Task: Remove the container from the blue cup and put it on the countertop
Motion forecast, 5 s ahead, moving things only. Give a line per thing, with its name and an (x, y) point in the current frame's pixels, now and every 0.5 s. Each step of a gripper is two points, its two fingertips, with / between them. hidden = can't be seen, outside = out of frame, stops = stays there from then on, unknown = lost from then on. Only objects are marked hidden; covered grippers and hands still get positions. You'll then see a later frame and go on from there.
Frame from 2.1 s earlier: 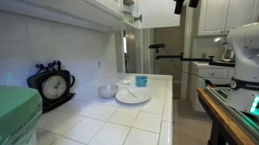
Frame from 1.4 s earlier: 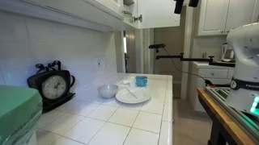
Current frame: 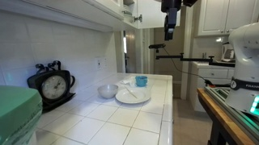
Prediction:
gripper: (166, 40)/(169, 40) (161, 54)/(160, 55) (159, 62)/(153, 64) (156, 66)/(149, 68) (151, 72)/(144, 74) (147, 73)/(140, 75) (143, 75)/(140, 76) (144, 76)/(141, 77) (145, 77)/(141, 78) stops

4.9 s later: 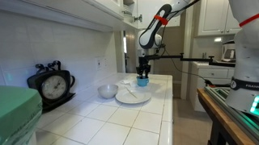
small white container: (143, 81) (144, 81) (144, 81) (144, 81) (144, 79) (142, 74) (139, 68) (135, 72) (131, 76) (129, 78) (126, 80)
gripper: (146, 78)/(142, 79) (147, 78)/(142, 80) (147, 78)/(142, 80) (147, 80)/(143, 81) (147, 79)/(143, 81) (147, 71)/(143, 72) (143, 65)/(140, 66) (137, 71)/(134, 72) (134, 74)/(131, 76) (132, 76)/(129, 78) (129, 77)/(126, 80)

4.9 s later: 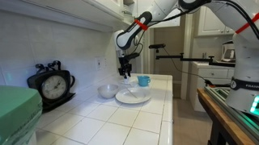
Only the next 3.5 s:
gripper: (130, 77)/(126, 79) (128, 79)/(125, 82) (127, 80)/(124, 83) (127, 78)/(122, 83) (127, 77)/(122, 82) (131, 74)/(125, 78) (142, 65)/(137, 68) (156, 51)/(152, 53)

